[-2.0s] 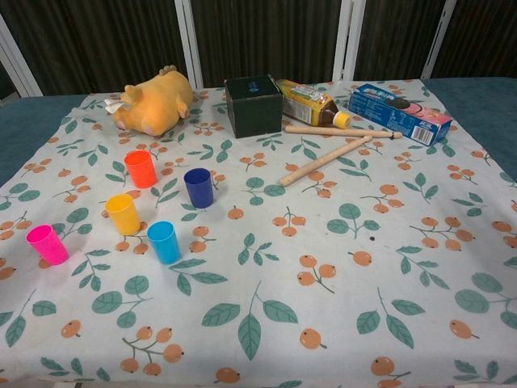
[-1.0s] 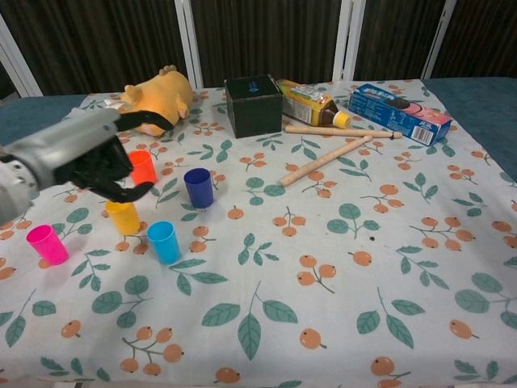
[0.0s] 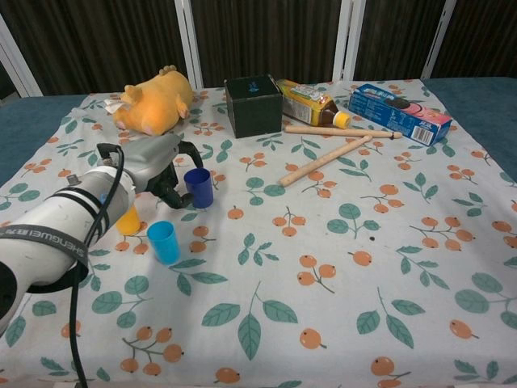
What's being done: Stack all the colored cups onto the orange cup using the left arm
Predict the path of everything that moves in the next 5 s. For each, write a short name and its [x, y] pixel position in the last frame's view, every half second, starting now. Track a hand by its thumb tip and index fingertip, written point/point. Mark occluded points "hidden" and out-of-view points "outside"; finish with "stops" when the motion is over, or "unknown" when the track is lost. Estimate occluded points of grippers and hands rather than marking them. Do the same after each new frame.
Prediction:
dark blue cup: [199, 188] [199, 186] [179, 145] [146, 141] [138, 153] [139, 165] stops
yellow cup: [123, 214] [123, 214] [123, 214] [123, 214] [123, 214] [123, 214] [123, 214] [121, 215] [120, 204] [123, 154] [127, 133]
left robot hand: [193, 195]/[201, 168] [196, 192]/[201, 168] [176, 151]/[179, 125] [144, 146]/[146, 122] [134, 159]/[138, 134] [142, 173]/[156, 119] [126, 211]/[147, 166] [119, 223]/[135, 196] [119, 210]/[130, 190] [122, 160]/[130, 141] [127, 137]/[132, 115]

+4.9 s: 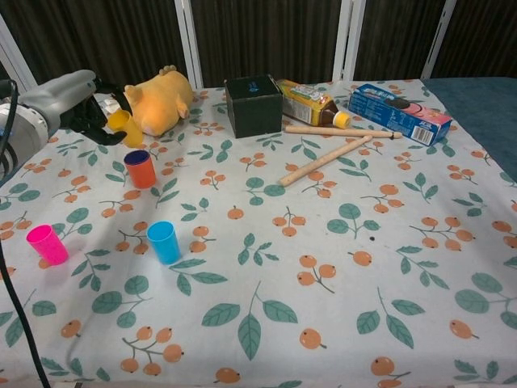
yellow cup: [125, 129] [136, 152] [140, 164] stops
light blue cup: [164, 242] [164, 242] [164, 242] [164, 242] [164, 242] [164, 242] [162, 243] [144, 144] [136, 123] [135, 135] [134, 152]
left robot hand: [127, 133]/[131, 114] [129, 152]/[137, 117] [130, 178]/[148, 120] [117, 269]/[157, 191] [151, 257]/[176, 195] [154, 255]/[173, 224] [158, 253]/[170, 228] [141, 154]/[146, 128] [136, 131]/[137, 108] [134, 141]/[136, 119] [130, 158]/[134, 136]

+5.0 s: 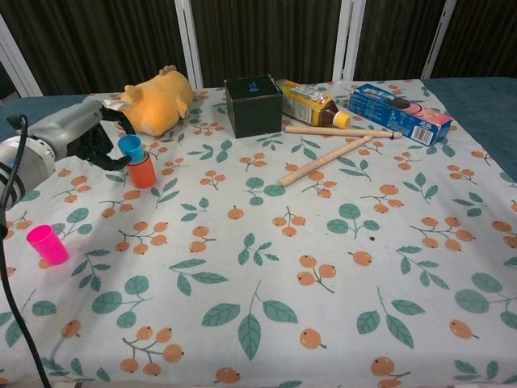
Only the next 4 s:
light blue cup: [134, 152] [139, 165] stops
pink cup: [48, 245] [48, 245] [48, 245] [48, 245] [46, 242] [70, 179] [115, 121] [125, 139] [128, 154]
left robot hand: [130, 158]/[134, 136] [121, 167]/[130, 111] [35, 230]/[62, 161] [38, 252]/[63, 205] [43, 253]/[60, 227] [72, 185]/[81, 169] [119, 125]/[123, 110] [129, 142]/[132, 128] [132, 158]/[135, 144]

